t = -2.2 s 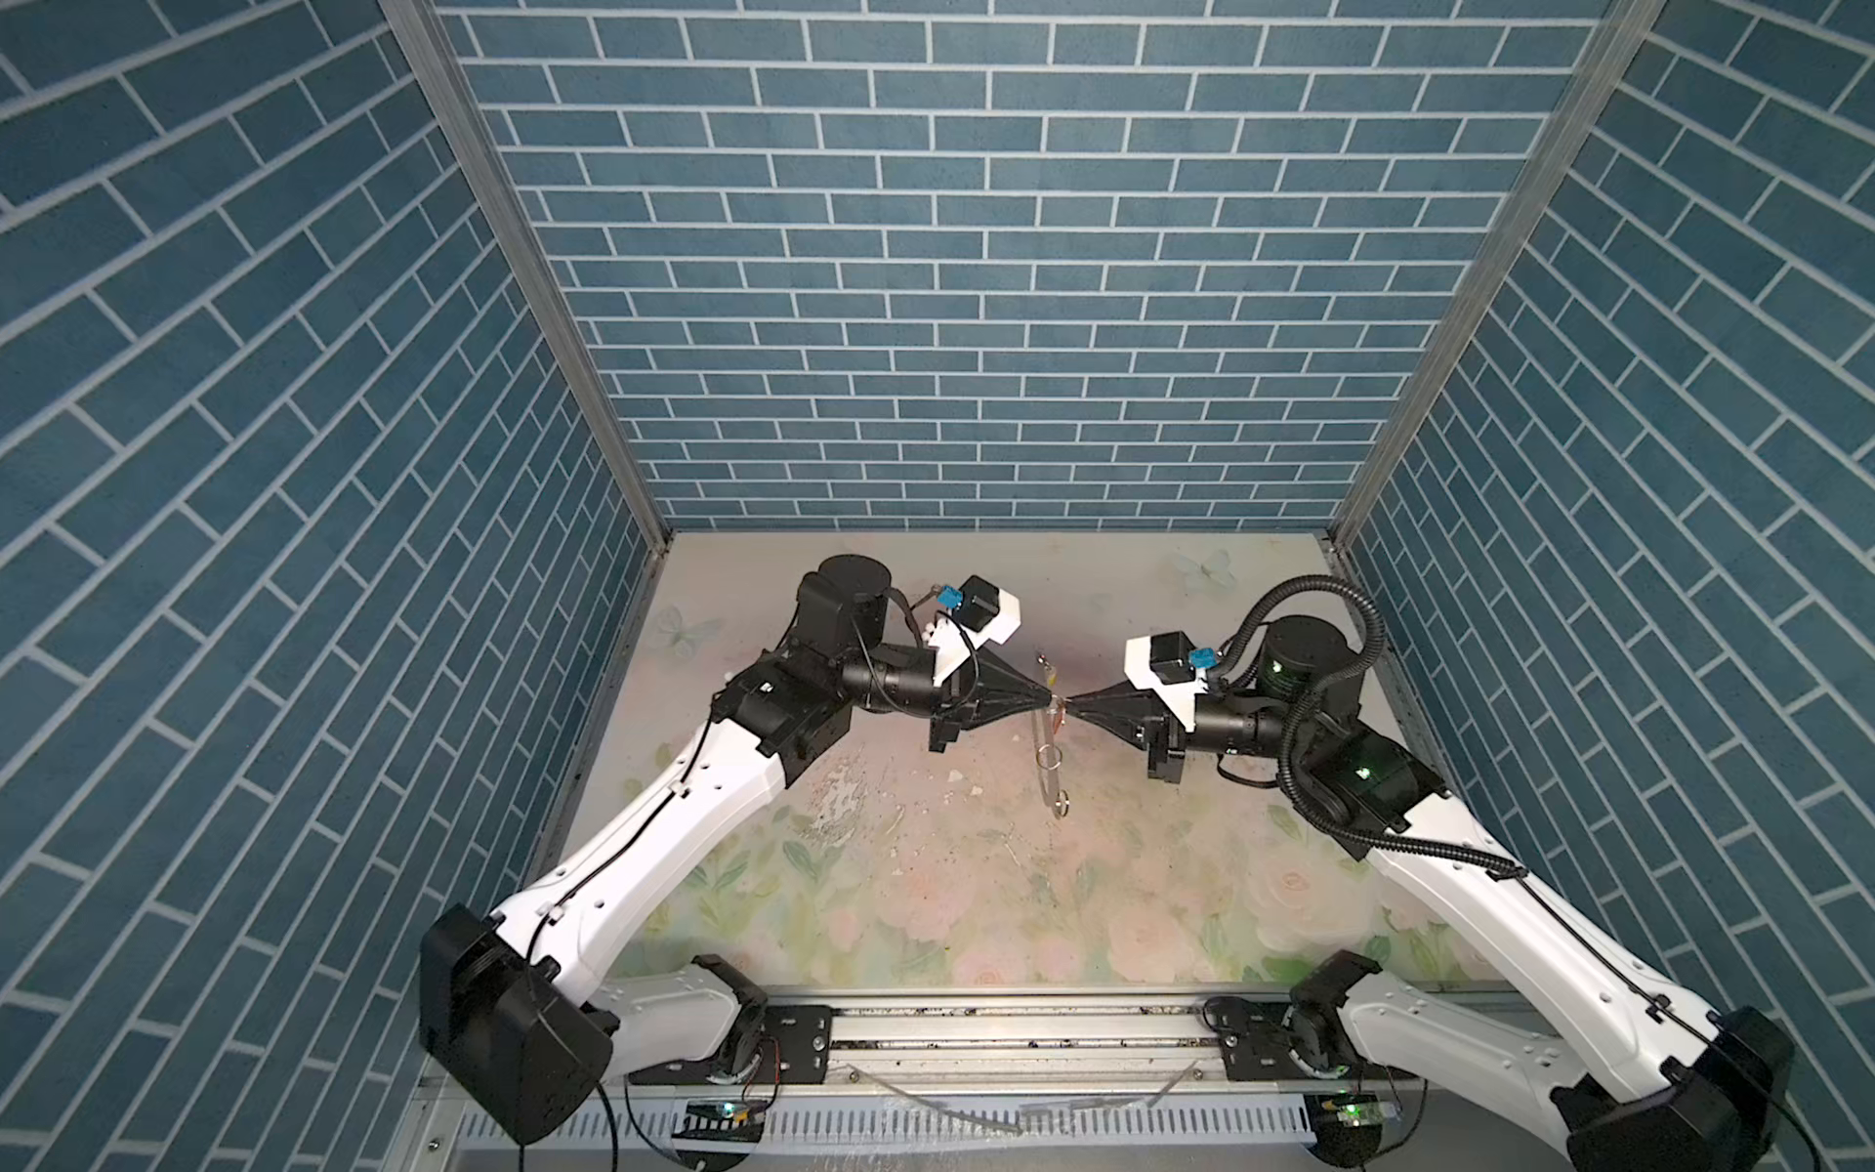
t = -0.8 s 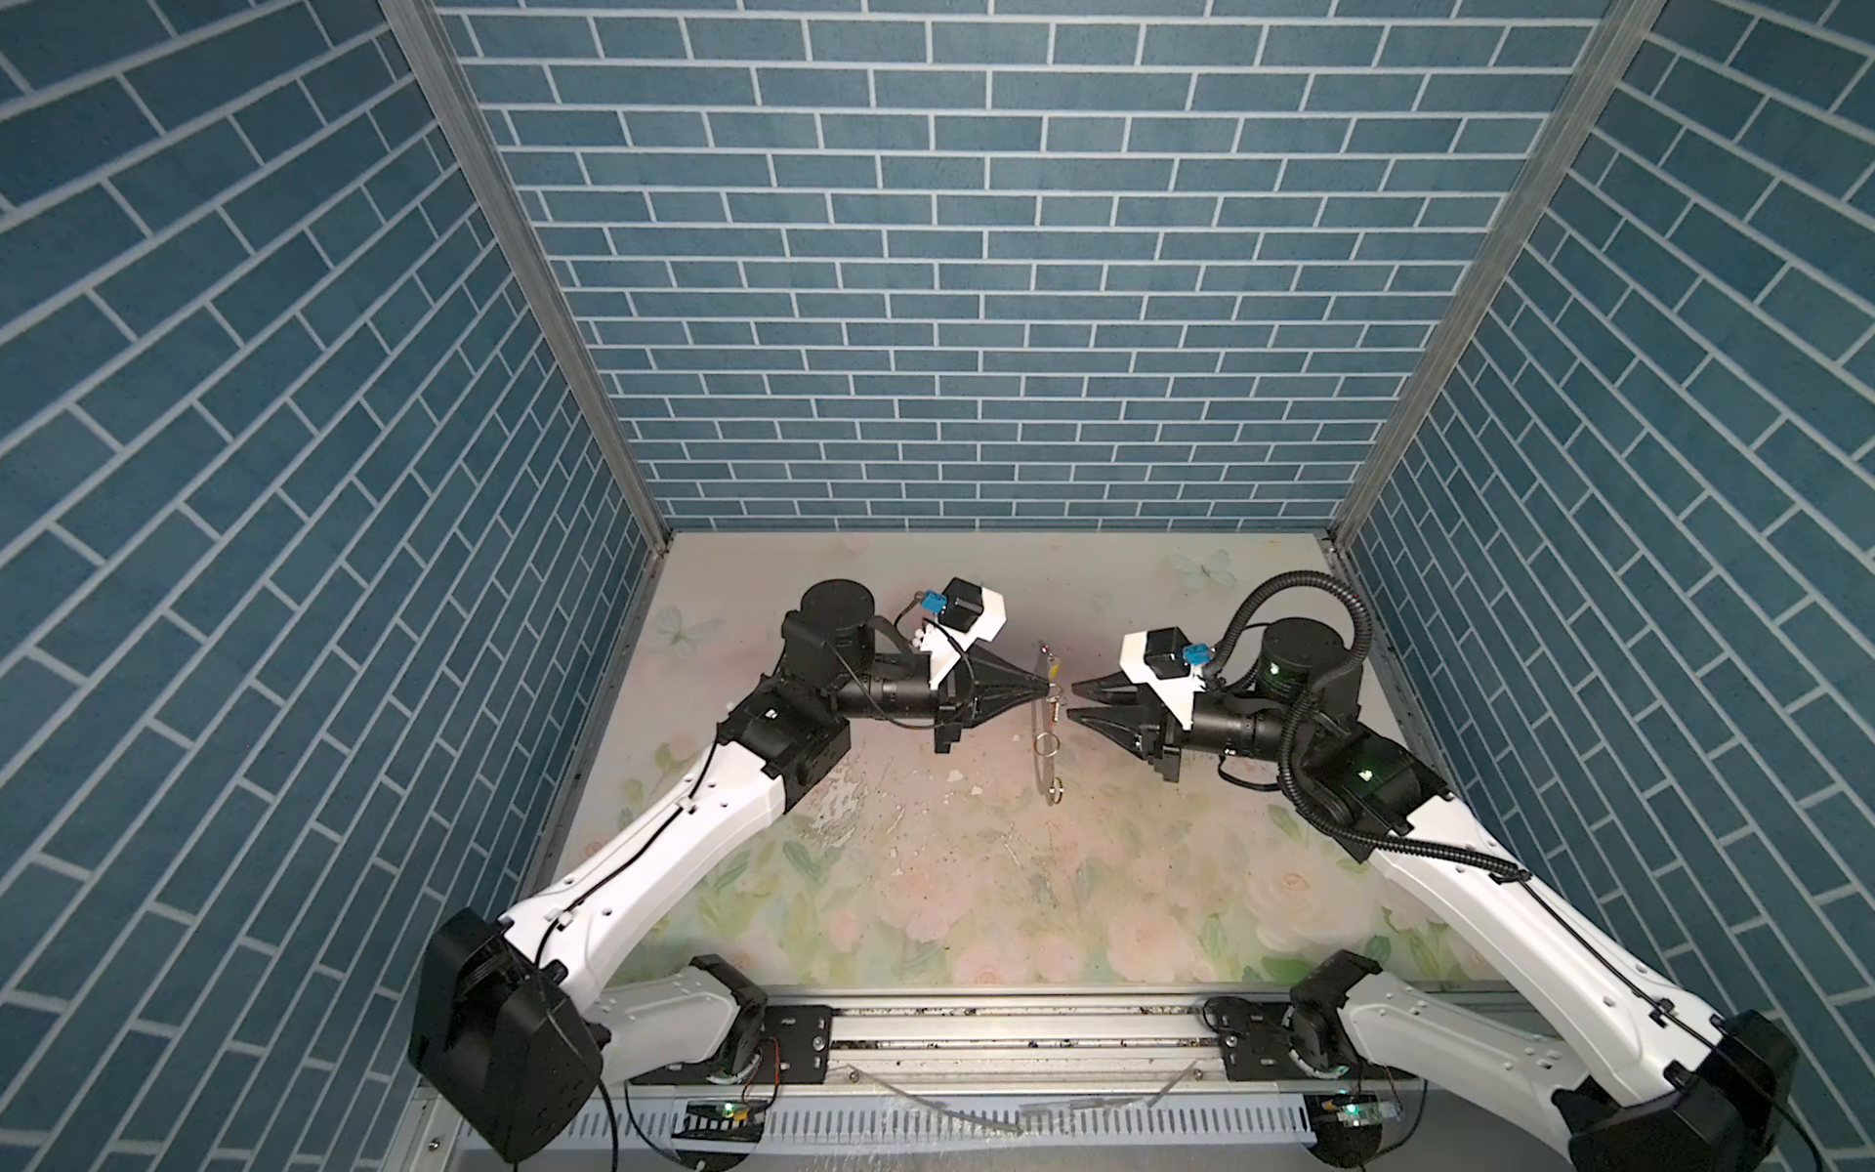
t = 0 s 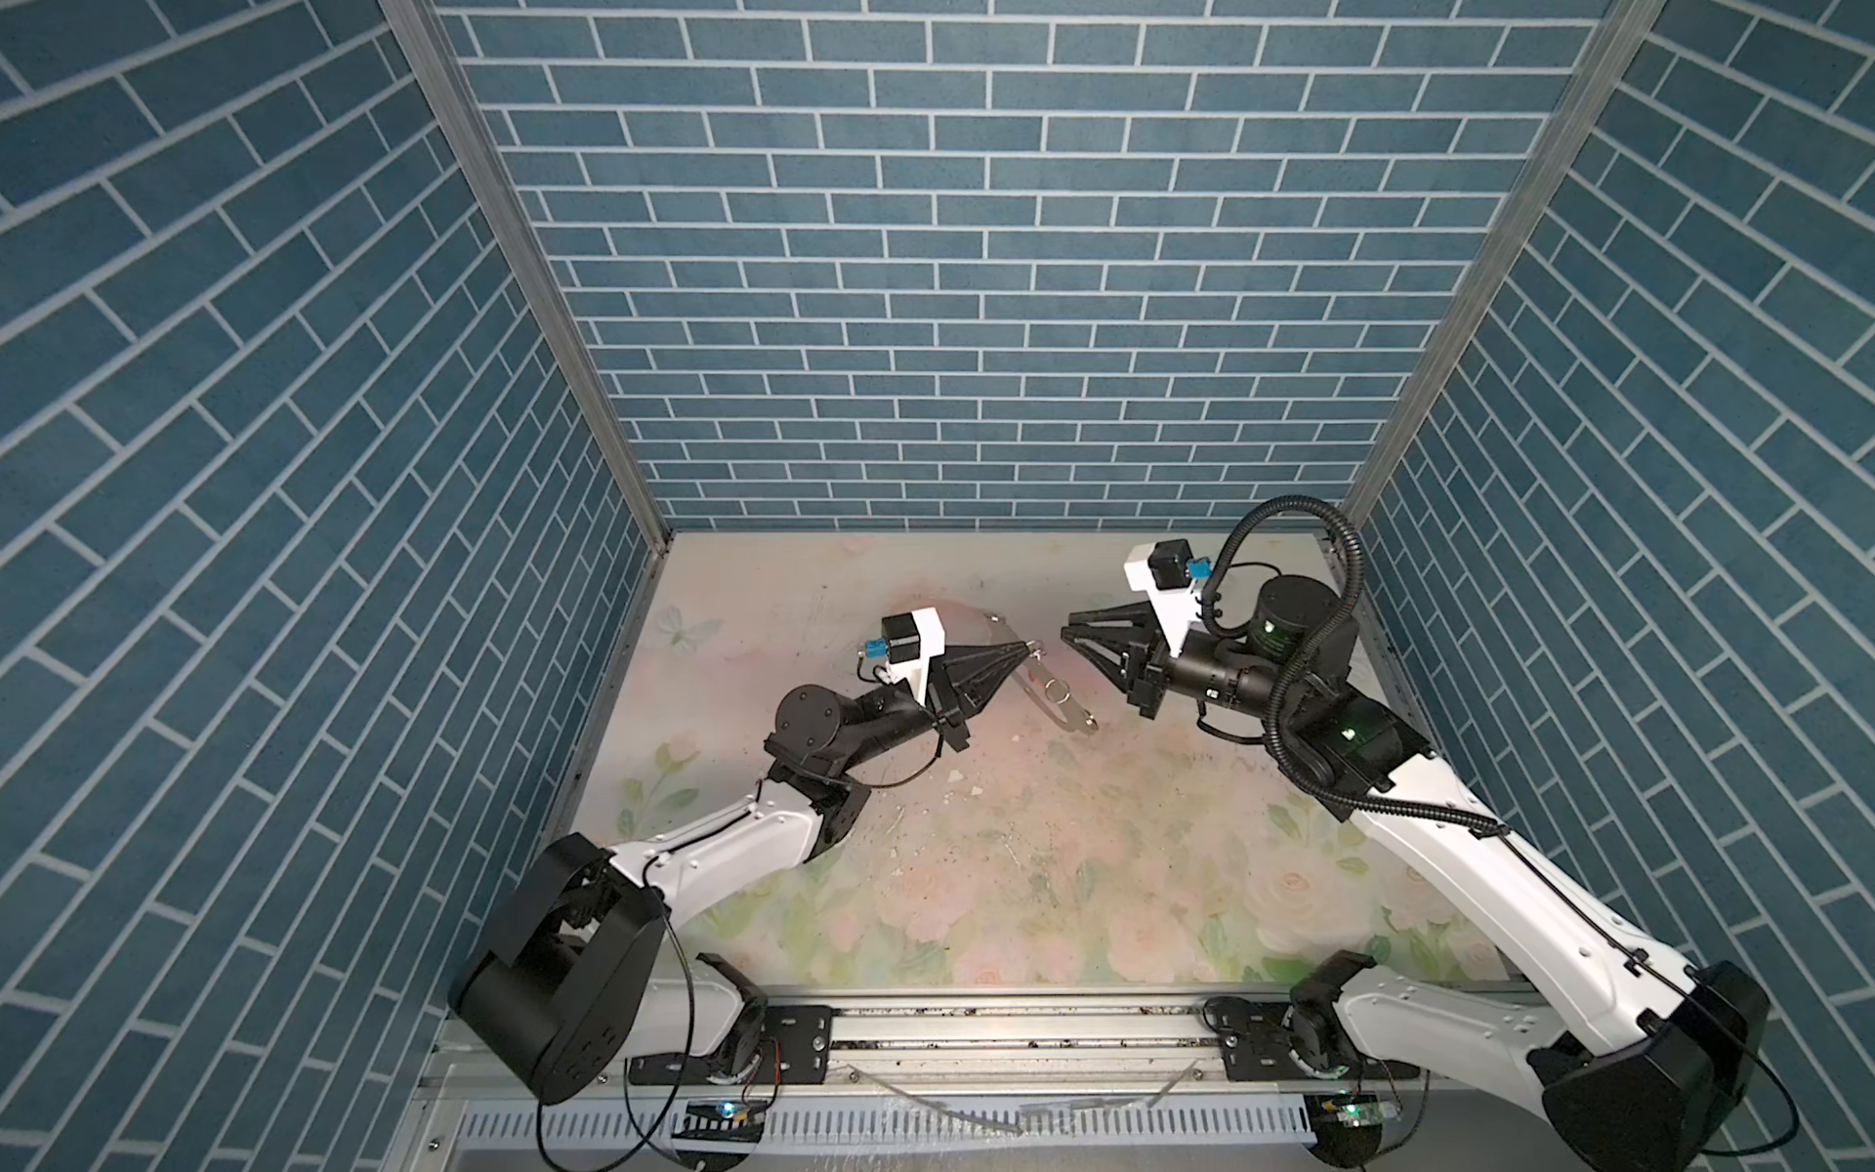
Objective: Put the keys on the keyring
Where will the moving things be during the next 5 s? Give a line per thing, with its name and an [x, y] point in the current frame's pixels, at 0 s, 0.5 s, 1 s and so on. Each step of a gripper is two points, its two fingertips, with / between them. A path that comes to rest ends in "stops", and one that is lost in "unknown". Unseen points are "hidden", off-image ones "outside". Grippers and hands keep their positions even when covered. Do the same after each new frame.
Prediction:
metal keyring plate with rings: [1043, 677] [1040, 668] [1037, 667] [1034, 665] [1028, 653] [1017, 655] [1019, 663] [1030, 684] [1041, 704] [1040, 719] [1032, 728]
robot's left gripper: [1026, 649]/[1026, 649] [1028, 640]/[1028, 640] [1031, 642]/[1031, 642] [1031, 634]/[1031, 634] [1024, 624]/[1024, 624] [1020, 617]/[1020, 617] [1010, 618]/[1026, 640] [1003, 598]/[1022, 616] [1012, 683]/[1023, 699] stops
robot's right gripper: [1064, 630]/[1069, 621] [1055, 642]/[1061, 630] [1044, 639]/[1049, 628] [1034, 626]/[1036, 621] [1025, 616]/[1028, 611] [1023, 611]/[1024, 610] [1029, 627]/[1030, 627] [1043, 663]/[1043, 663] [1051, 672]/[1051, 671] [1040, 681]/[1040, 681] [1038, 694]/[1038, 693]

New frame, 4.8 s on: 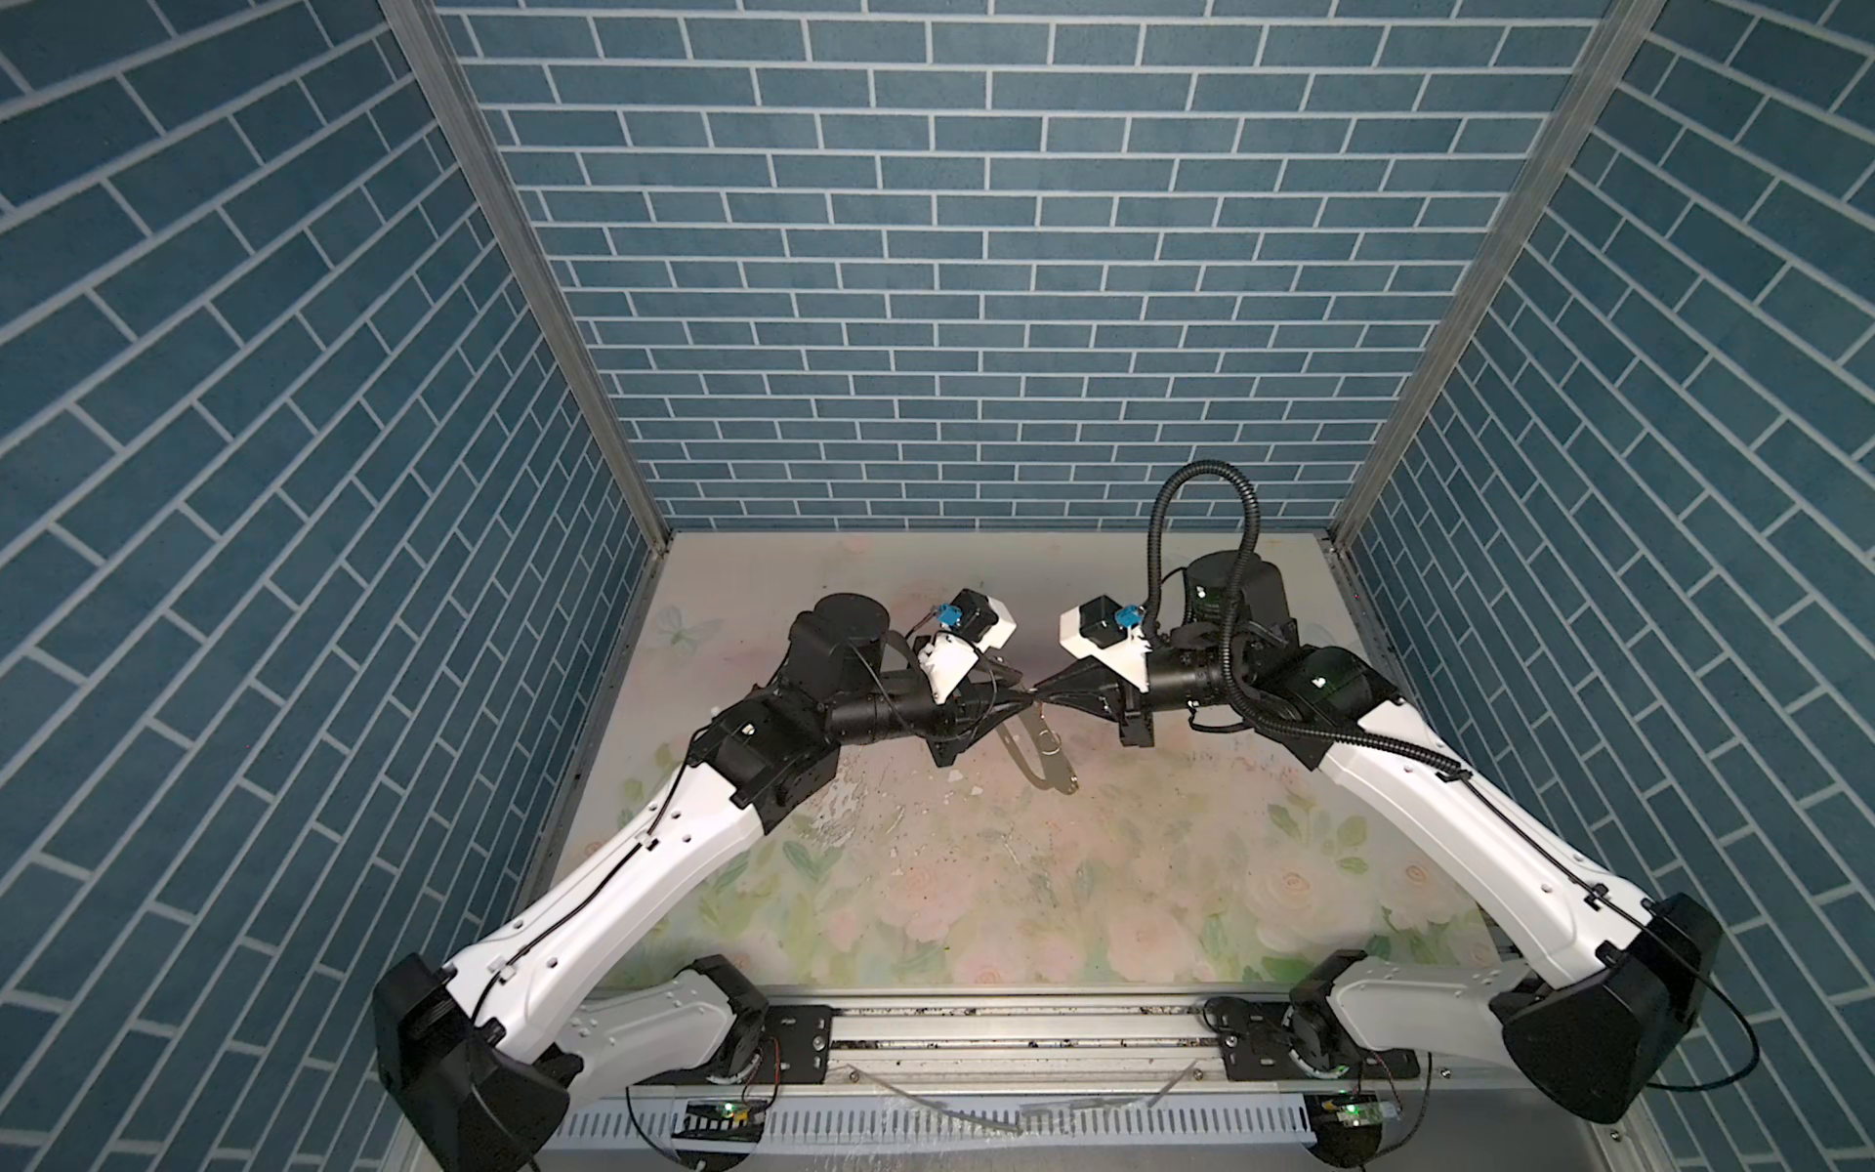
metal keyring plate with rings: [1034, 727] [1028, 730] [1034, 718] [1037, 703] [1049, 686] [1040, 697] [1040, 694] [1031, 697] [1024, 695] [1051, 713] [1040, 704]
robot's left gripper: [1023, 679]/[1033, 698] [1028, 687]/[1032, 696] [1036, 690]/[1036, 690] [1029, 673]/[1029, 673] stops
robot's right gripper: [1038, 691]/[1038, 691] [1038, 693]/[1038, 693] [1041, 687]/[1041, 687] [1042, 678]/[1043, 664] [1042, 668]/[1044, 654] [1041, 669]/[1042, 660] [1041, 670]/[1041, 670] [1029, 675]/[1029, 675] [1026, 694]/[1027, 682] [1064, 669]/[1067, 656] [1065, 676]/[1067, 667]

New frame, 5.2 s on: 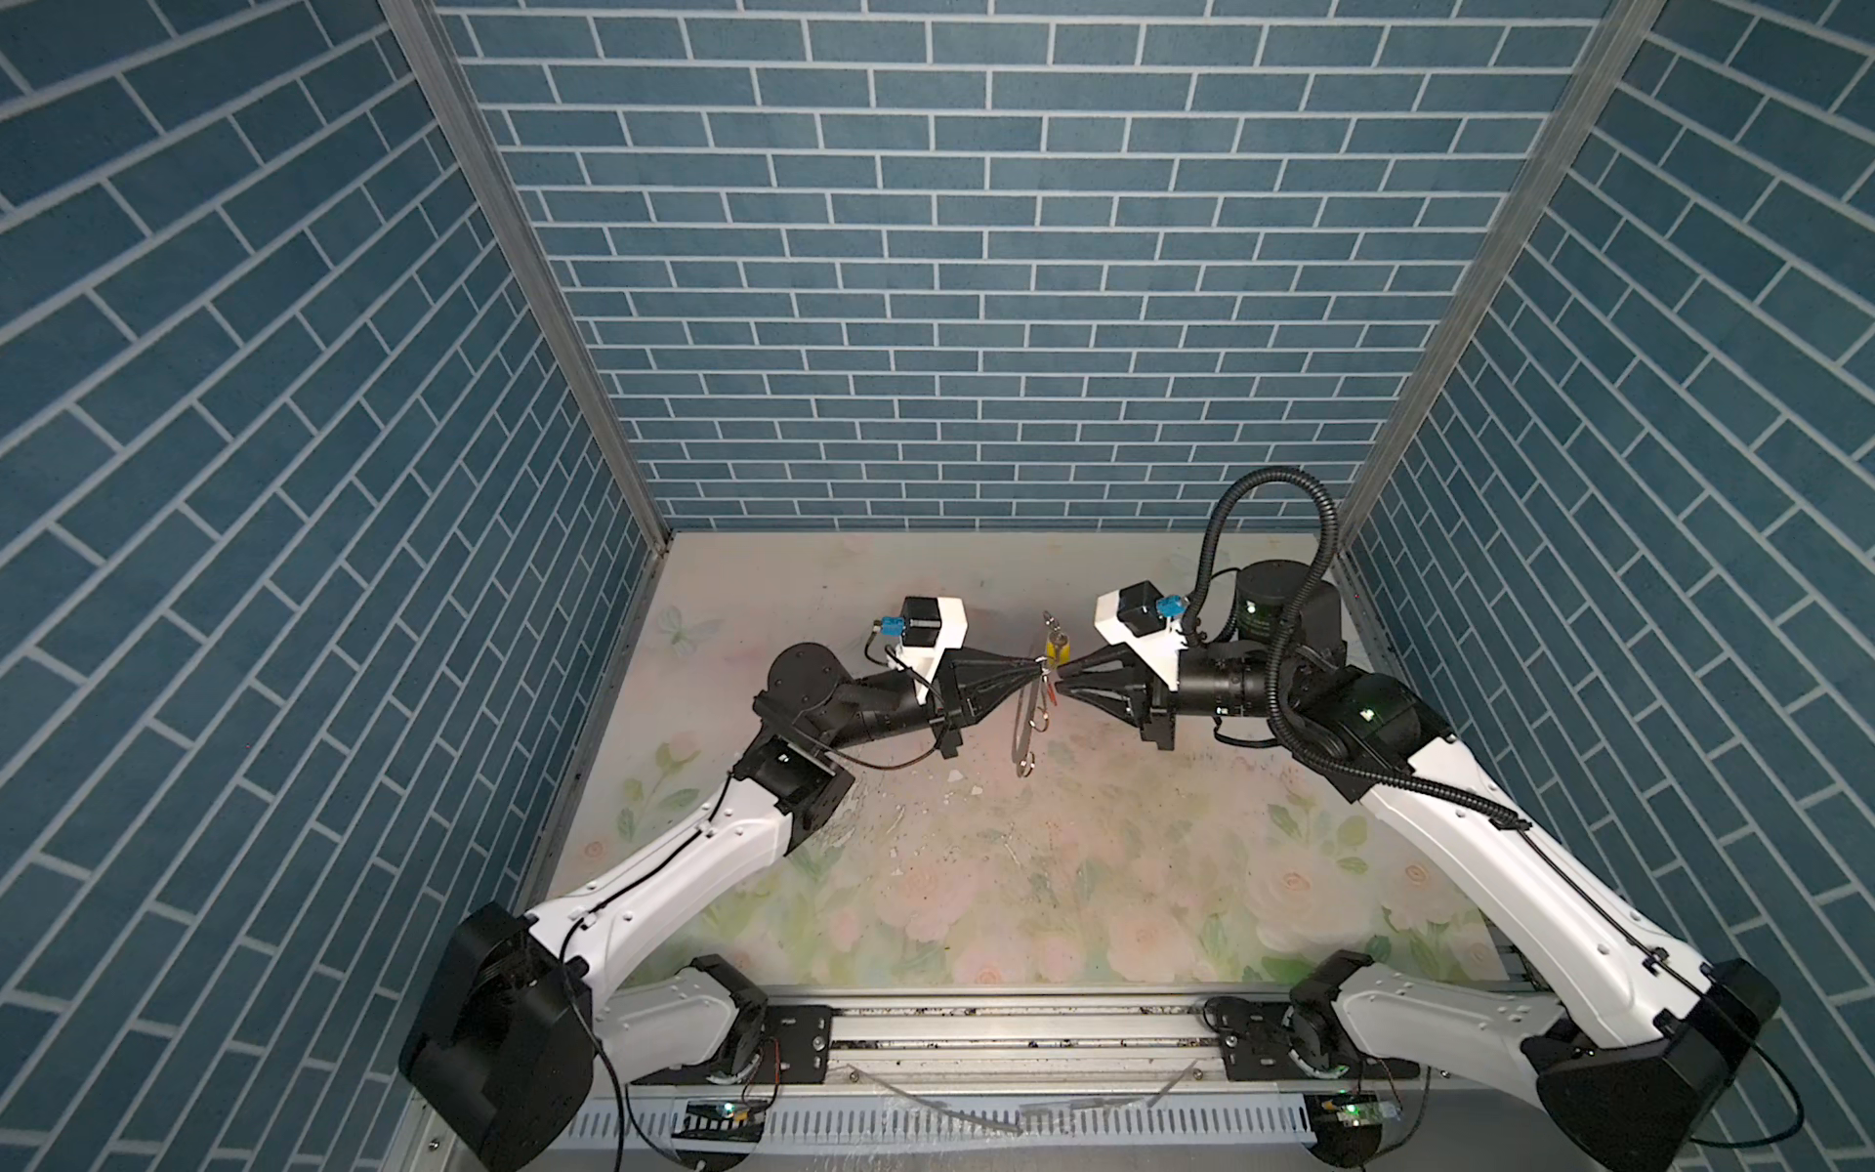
red key: [1049, 694] [1049, 702] [1045, 711] [1034, 724] [1049, 707] [1059, 708] [1069, 713] [1068, 720] stops
yellow key: [1058, 653] [1052, 653] [1046, 654] [1040, 656] [1056, 655] [1087, 681] [1110, 706] hidden hidden hidden hidden
robot's left gripper: [1039, 667]/[1039, 667] [1040, 672]/[1040, 672] [1042, 677]/[1042, 677] [1042, 677]/[1042, 677] [1040, 671]/[1045, 692] [1014, 662]/[1026, 689] [1037, 681]/[1048, 710] stops
robot's right gripper: [1059, 683]/[1060, 672] [1052, 683]/[1053, 676] [1051, 685]/[1052, 679] [1050, 684]/[1050, 684] [1051, 682]/[1051, 682] [1060, 674]/[1060, 674] [1069, 693]/[1069, 693] [1065, 699]/[1065, 699] stops

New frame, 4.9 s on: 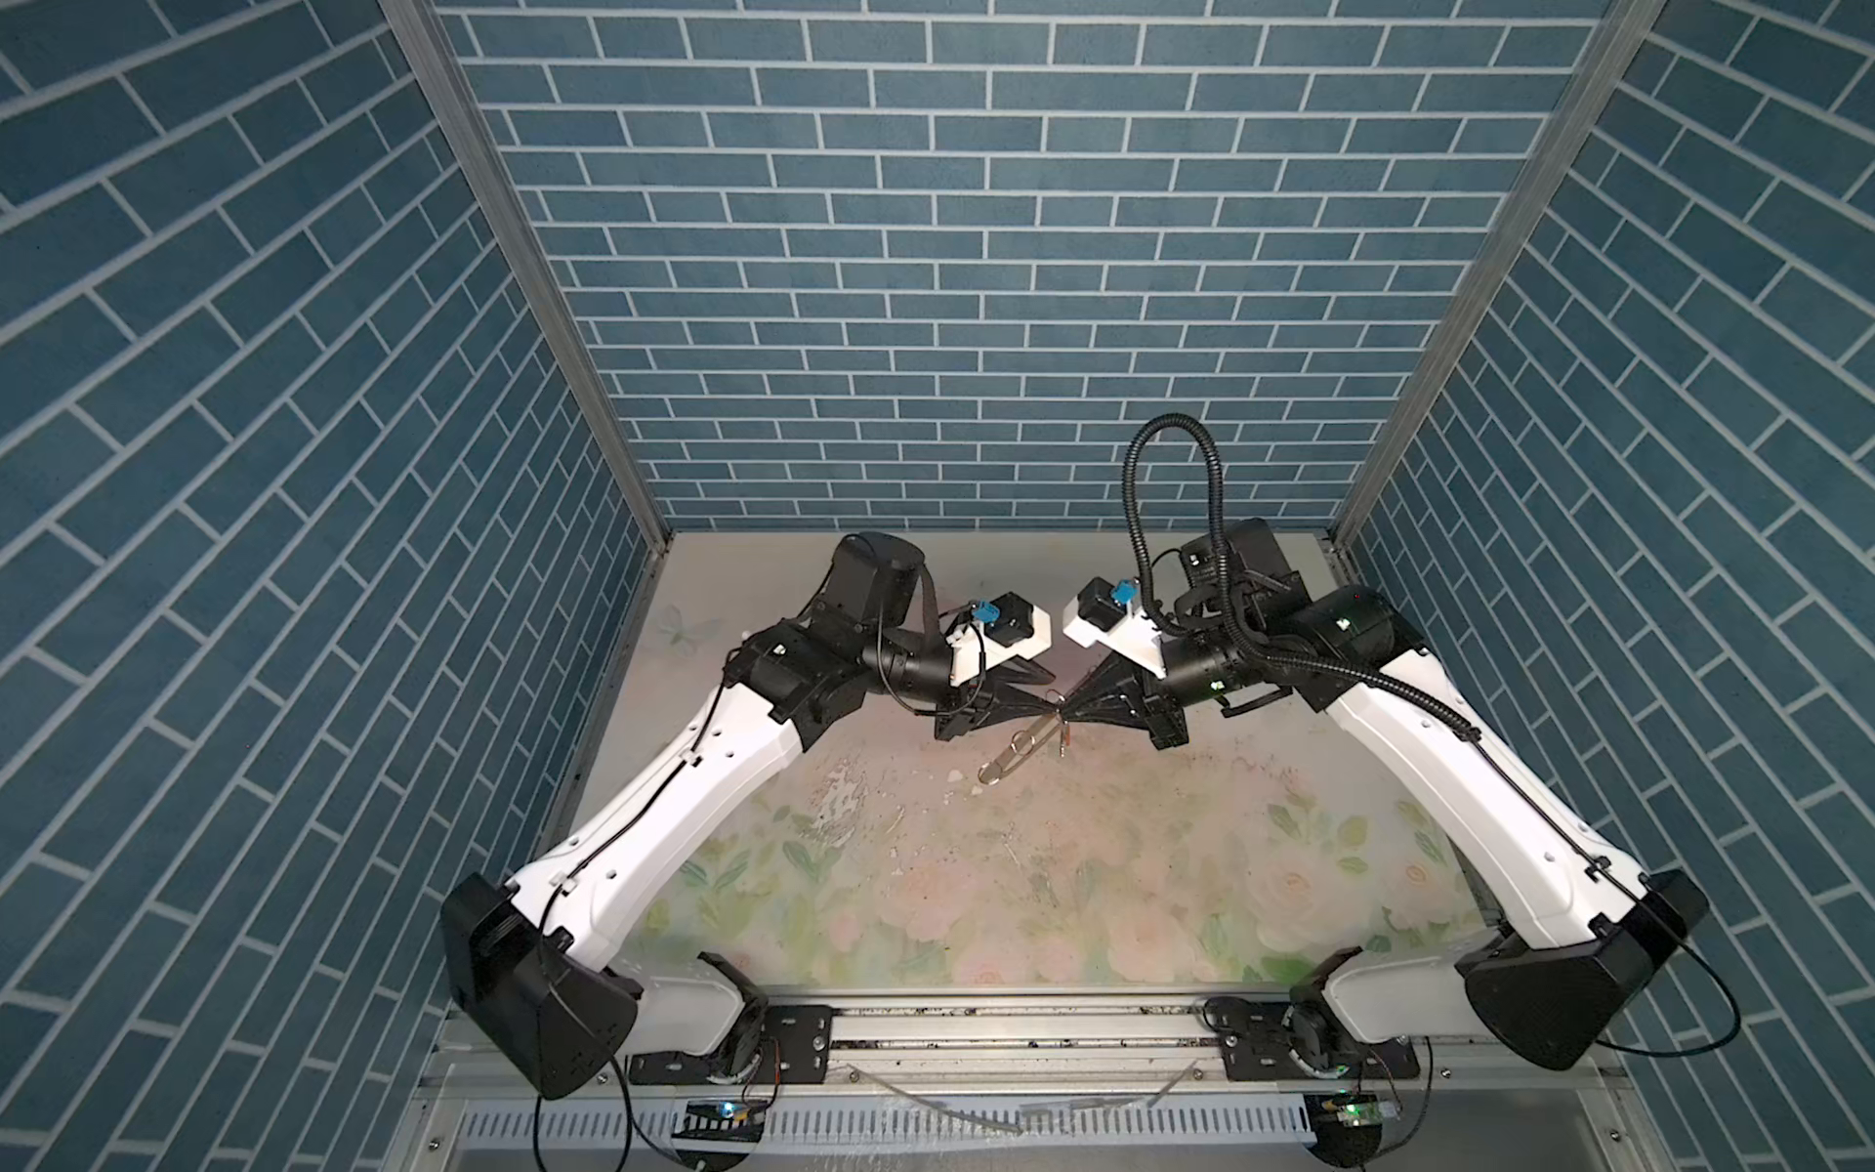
metal keyring plate with rings: [1043, 724] [1043, 726] [1042, 728] [1041, 732] [1046, 724] [1050, 696] [1050, 682] [1041, 678] [1035, 677] [1044, 687] [1028, 694]
red key: [1063, 732] [1063, 732] [1063, 732] [1060, 730] [1058, 723] [1060, 690] [1060, 677] hidden hidden [1053, 681] [1040, 694]
yellow key: hidden hidden hidden [1069, 689] [1065, 684] [1060, 653] [1058, 642] hidden [1058, 634] [1060, 640] [1049, 648]
robot's left gripper: [1052, 680]/[1053, 705] [1059, 684]/[1059, 710] [1059, 695]/[1059, 708] [1057, 705]/[1057, 705] [1052, 696]/[1052, 696] [1057, 662]/[1057, 662] [1057, 646]/[1057, 646] [1058, 642]/[1058, 642] [1056, 642]/[1056, 642] [1049, 653]/[1049, 653] [1042, 661]/[1042, 661]
robot's right gripper: [1063, 714]/[1063, 714] [1062, 714]/[1062, 714] [1062, 714]/[1062, 714] [1061, 712]/[1061, 712] [1080, 693]/[1084, 682] [1071, 644]/[1077, 639] [1054, 645]/[1060, 639] [1043, 649]/[1049, 644] [1043, 652]/[1048, 647] [1066, 650]/[1080, 639] [1051, 671]/[1075, 645]

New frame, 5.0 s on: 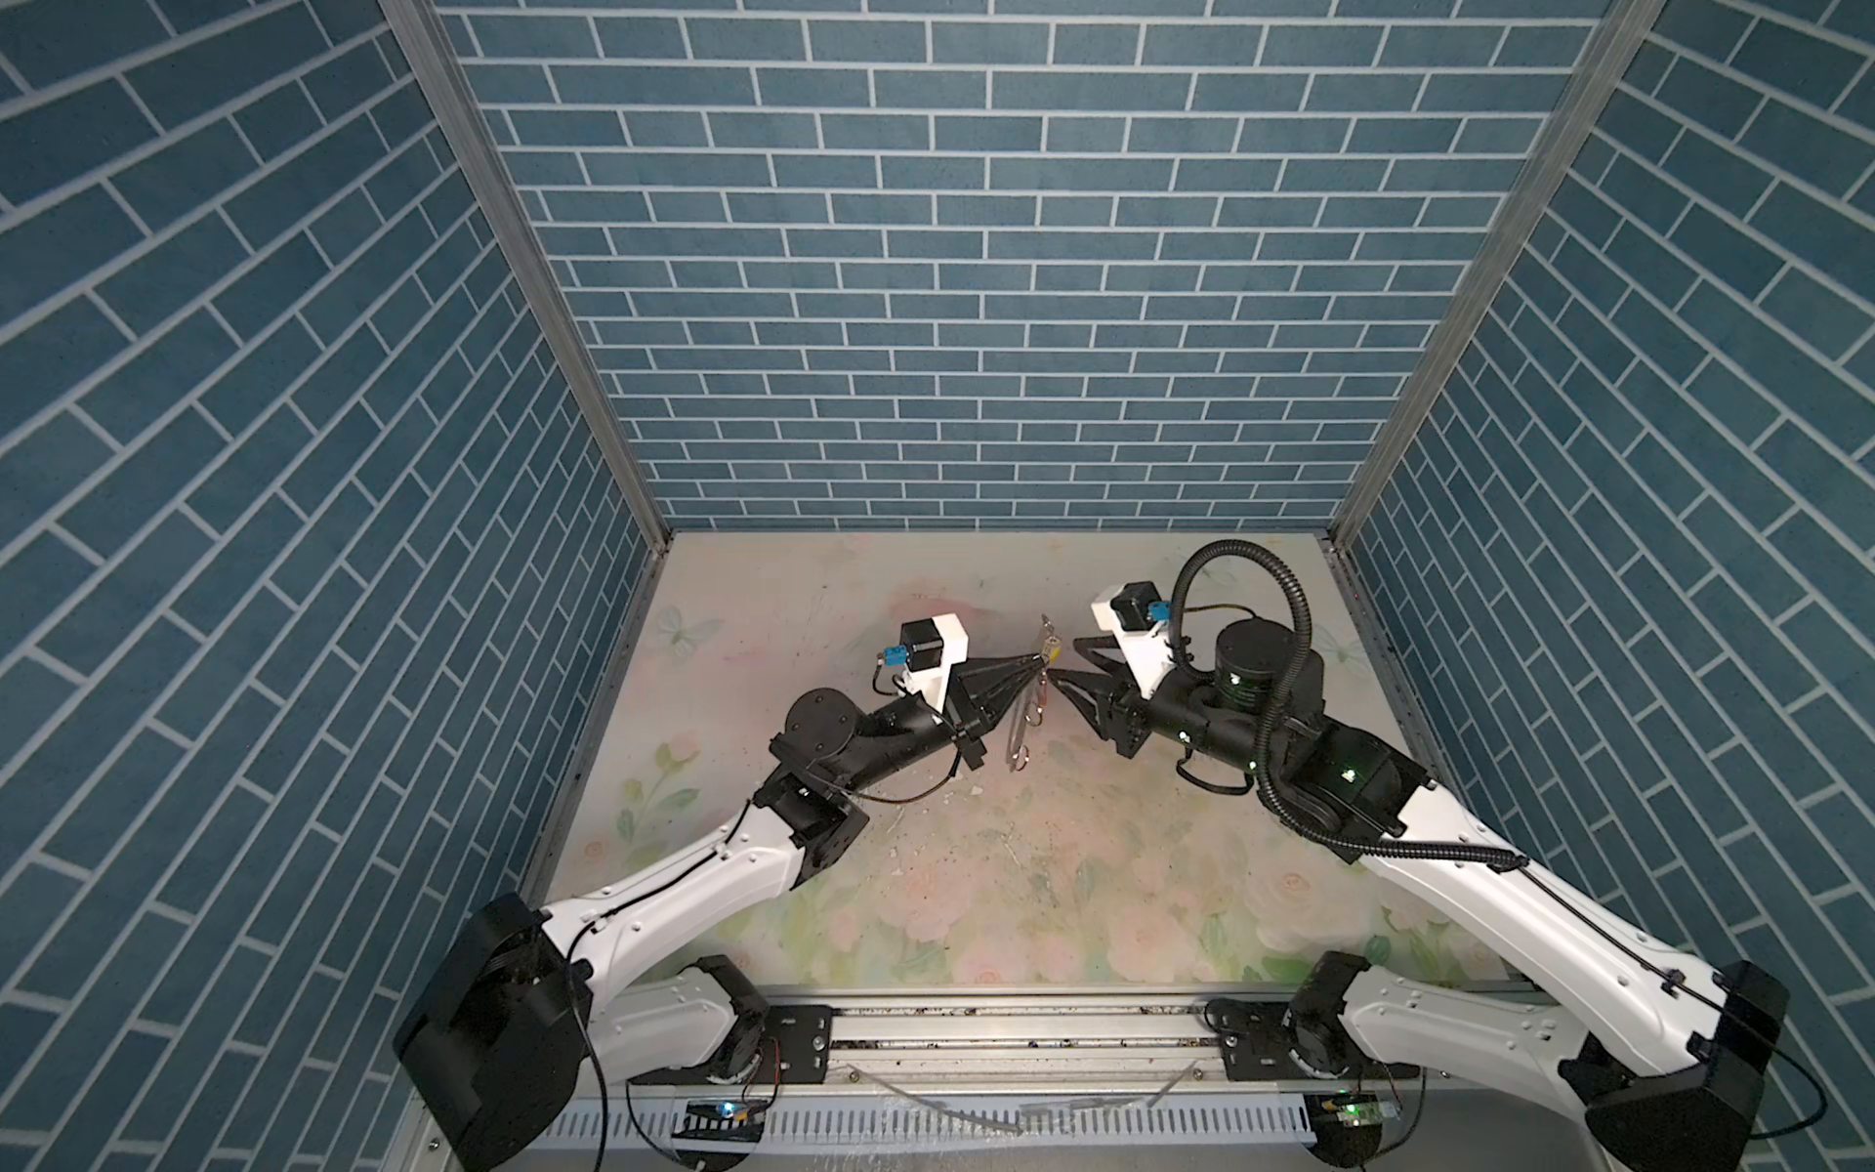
metal keyring plate with rings: [1028, 694] [1034, 697] [1037, 694] [1040, 701] [1040, 722] [1032, 721] [1030, 716] [1030, 713] [1034, 715] [1029, 729] [1038, 747]
red key: [1040, 694] [1046, 697] [1049, 694] [1055, 707] [1058, 728] [1052, 724] [1049, 718] [1049, 717] [1049, 721] [1037, 740] [1039, 761]
yellow key: [1049, 648] [1063, 653] [1069, 650] hidden hidden hidden hidden hidden [1060, 668] hidden [1099, 774]
robot's left gripper: [1042, 661]/[1042, 661] [1045, 668]/[1045, 668] [1050, 667]/[1050, 667] [1055, 675]/[1055, 675] [1055, 693]/[1055, 693] [1048, 687]/[1048, 687] [1049, 686]/[1049, 686] [1047, 681]/[1047, 681] [1028, 665]/[1033, 692] [1019, 677]/[1026, 705] [1036, 687]/[1040, 715]
robot's right gripper: [1051, 671]/[1075, 645] [1047, 677]/[1060, 659] [1048, 676]/[1057, 662] [1053, 687]/[1061, 673] [1060, 687]/[1066, 671] [1054, 698]/[1058, 683] [1051, 697]/[1054, 685] [1050, 689]/[1050, 689] [1050, 695]/[1050, 695] [1044, 712]/[1044, 712] [1047, 741]/[1047, 741]

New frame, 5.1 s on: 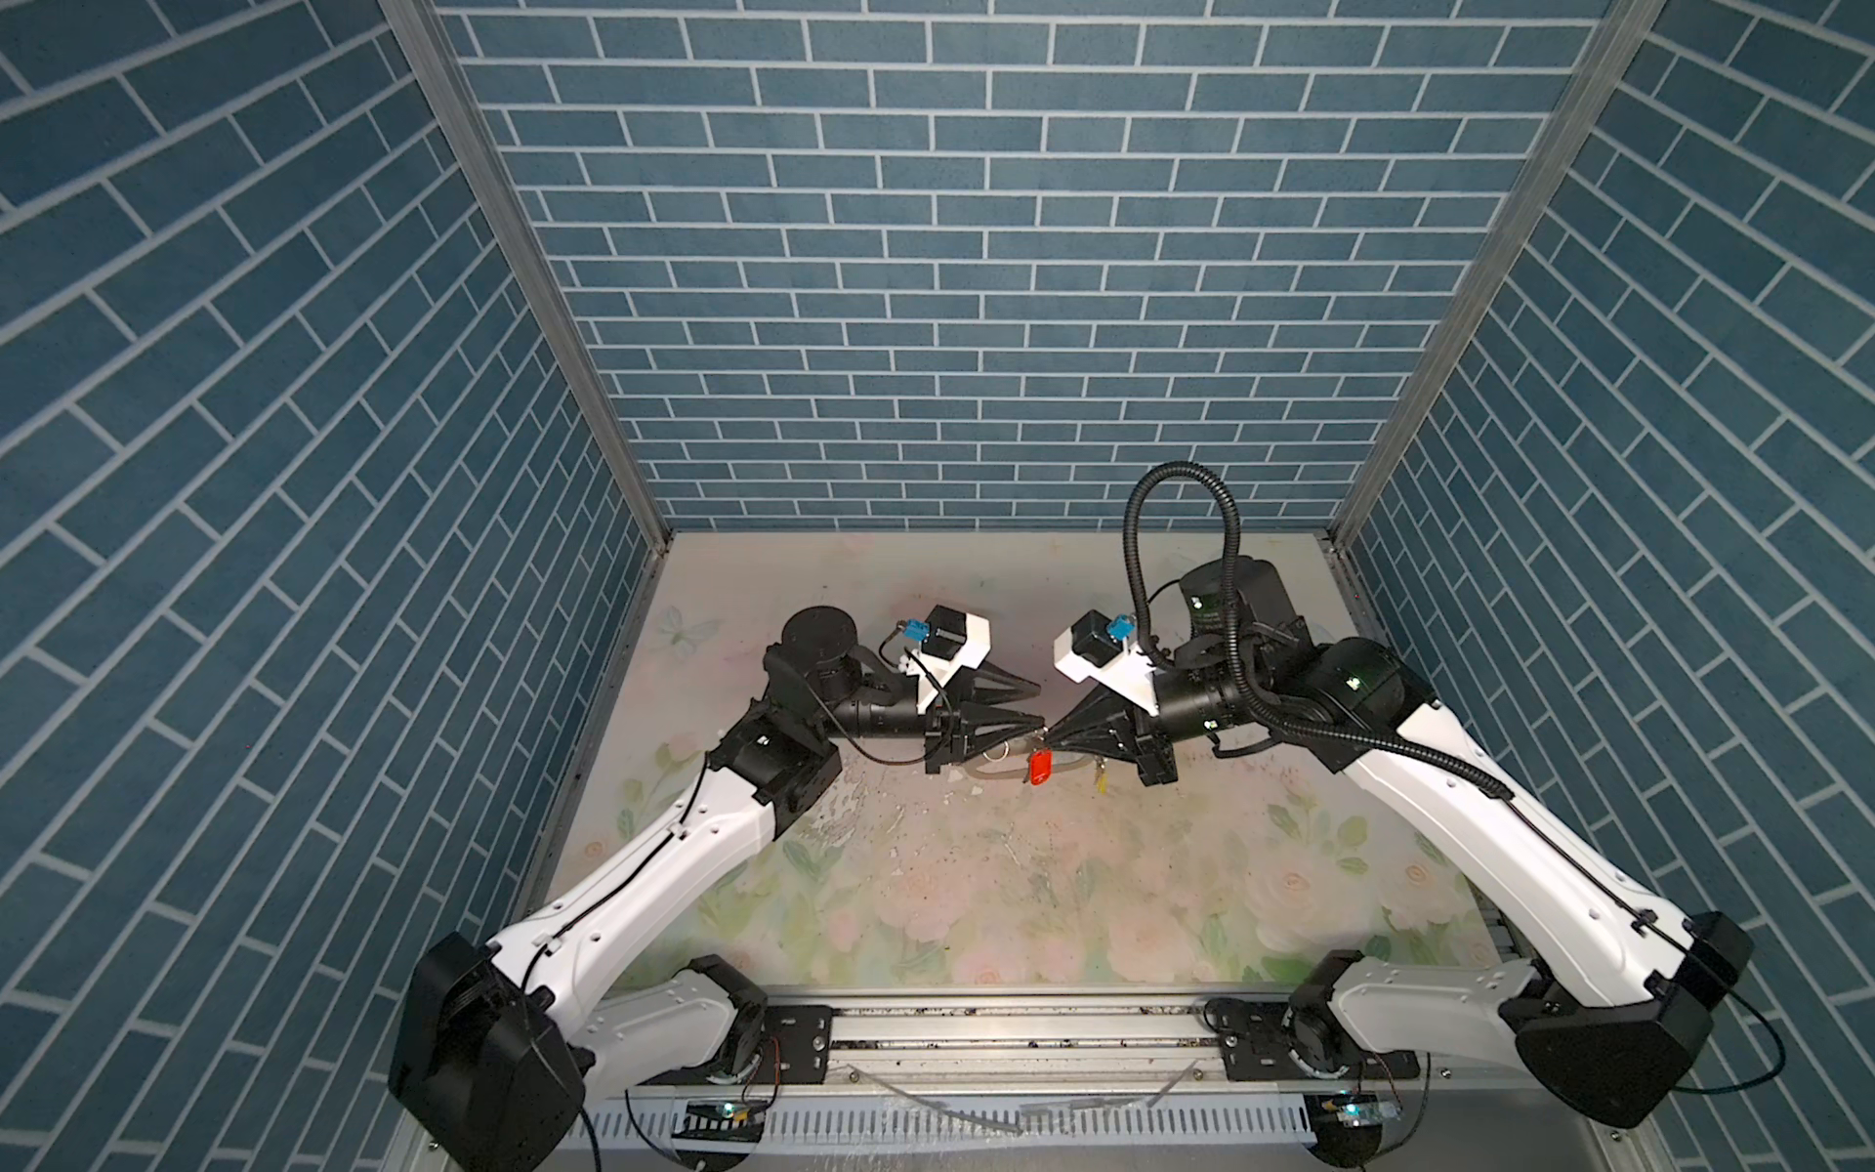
metal keyring plate with rings: [1040, 750] [1038, 745] [1037, 747] [1037, 751] [1035, 752] [1029, 732] [1031, 704] [1025, 677] [1011, 597] [1011, 547] [1011, 507]
red key: [1040, 765] [1040, 762] [1043, 762] [1046, 762] [1047, 759] [1038, 729] [1039, 700] [1034, 672] [1022, 597] [1022, 548] [1022, 510]
yellow key: [1099, 774] hidden hidden hidden [1094, 745] [1049, 692] [1037, 657] [1036, 631] [1031, 556] [1029, 507] [1028, 469]
robot's left gripper: [1039, 691]/[1041, 720] [1045, 699]/[1044, 728] [1051, 707]/[1048, 735] [1051, 717]/[1048, 736] [1049, 727]/[1049, 727] [1035, 693]/[1035, 693] [1034, 669]/[1034, 669] [1030, 644]/[1031, 644] [1013, 544]/[1014, 544] [1024, 492]/[1024, 492] [1007, 452]/[1007, 452]
robot's right gripper: [1049, 739]/[1049, 739] [1050, 739]/[1050, 739] [1053, 737]/[1053, 737] [1055, 737]/[1055, 737] [1057, 730]/[1057, 730] [1060, 706]/[1062, 694] [1038, 675]/[1041, 667] [1058, 646]/[1066, 636] [1070, 614]/[1081, 609] [1045, 569]/[1050, 566] [1046, 521]/[1040, 518]

